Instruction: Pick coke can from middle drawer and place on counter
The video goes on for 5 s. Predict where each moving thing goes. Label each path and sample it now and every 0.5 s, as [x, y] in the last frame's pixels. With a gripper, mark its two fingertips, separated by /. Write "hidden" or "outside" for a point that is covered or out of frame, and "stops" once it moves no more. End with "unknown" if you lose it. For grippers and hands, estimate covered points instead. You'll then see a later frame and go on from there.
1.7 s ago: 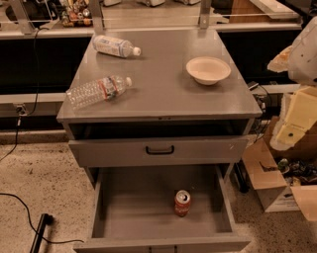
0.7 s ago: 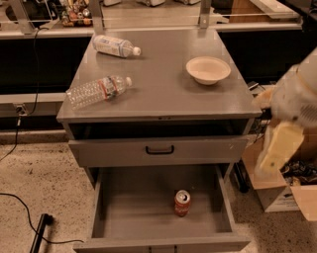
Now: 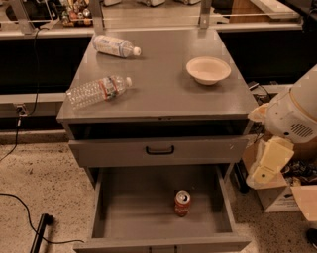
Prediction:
white gripper with yellow fingers: [249, 116]/[250, 184] [246, 129]/[243, 201] [244, 142]/[236, 219] [227, 154]/[220, 229] [217, 160]/[209, 230] [211, 164]/[200, 228] [206, 165]/[190, 223] [203, 166]/[186, 220] [205, 172]/[190, 225] [199, 173]/[183, 225] [195, 176]/[179, 224]

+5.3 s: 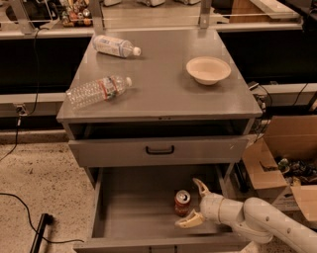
red coke can: [182, 203] [182, 203] [182, 204] [180, 204] [180, 203] [186, 200] [201, 192] [198, 196] [195, 195] [189, 185] [178, 162]
white gripper with yellow fingers: [193, 179]/[176, 224] [188, 184]/[174, 217] [183, 189]/[171, 210] [180, 190]/[171, 207] [179, 188]/[171, 205] [184, 184]/[178, 203] [198, 176]/[195, 199] [195, 179]/[192, 201] [191, 177]/[188, 200] [182, 167]/[185, 191] [170, 144]/[175, 169]

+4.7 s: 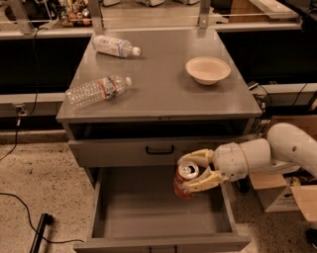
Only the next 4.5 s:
red coke can: [186, 180] [174, 154] [160, 126] [149, 105] [146, 94] [146, 86] [146, 84] [144, 84] stops
white gripper with yellow fingers: [178, 162]/[183, 186] [166, 134]/[171, 160] [151, 105]/[155, 131] [142, 83]/[142, 106] [140, 71]/[137, 91] [141, 65]/[136, 82] [140, 63]/[134, 79] [138, 63]/[132, 80] [142, 60]/[132, 84] [148, 54]/[134, 90]

